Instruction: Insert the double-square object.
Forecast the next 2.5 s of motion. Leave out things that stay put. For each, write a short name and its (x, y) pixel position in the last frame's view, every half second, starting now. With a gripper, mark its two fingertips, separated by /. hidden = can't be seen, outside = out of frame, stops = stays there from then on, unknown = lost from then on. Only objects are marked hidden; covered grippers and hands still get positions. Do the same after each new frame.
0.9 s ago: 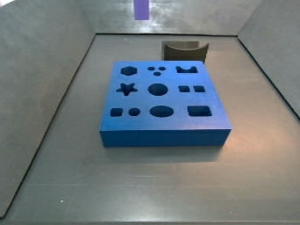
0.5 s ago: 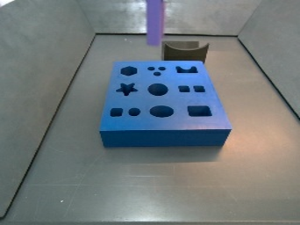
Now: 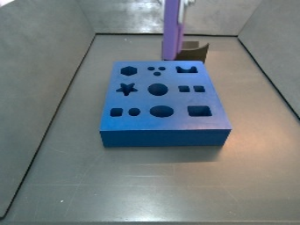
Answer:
purple double-square peg: (173, 27) (176, 39) (178, 52) (183, 61) (191, 66) (194, 67)
robot gripper: (181, 23)/(165, 21) (179, 38)/(170, 34) (177, 53)/(175, 47) (181, 63)/(182, 56) (189, 69)/(190, 62) (191, 70)/(194, 63)

